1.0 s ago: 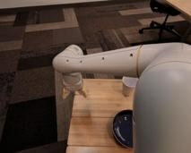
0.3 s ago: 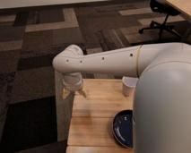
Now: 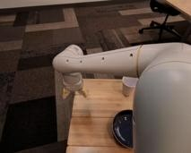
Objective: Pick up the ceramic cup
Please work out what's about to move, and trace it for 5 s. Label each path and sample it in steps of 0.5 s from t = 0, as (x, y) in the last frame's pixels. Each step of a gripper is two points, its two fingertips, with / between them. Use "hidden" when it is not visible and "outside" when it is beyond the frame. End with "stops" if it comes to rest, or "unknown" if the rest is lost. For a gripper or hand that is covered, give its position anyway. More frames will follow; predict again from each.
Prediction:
robot's right gripper: (67, 101)/(85, 98) (67, 101)/(85, 98) (67, 101)/(86, 99) (77, 99)/(95, 97) (103, 92)/(120, 85) (105, 88)/(116, 76) (104, 88)/(114, 76) (112, 84)/(123, 72) (116, 79)/(128, 68) (113, 89)/(123, 75) (113, 89)/(123, 75)

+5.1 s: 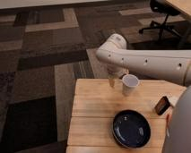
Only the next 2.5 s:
robot's right gripper: (113, 89)/(123, 75) (113, 89)/(123, 75) (115, 90)/(126, 77) (117, 92)/(129, 81) (118, 94)/(130, 85) (124, 87)/(125, 86)

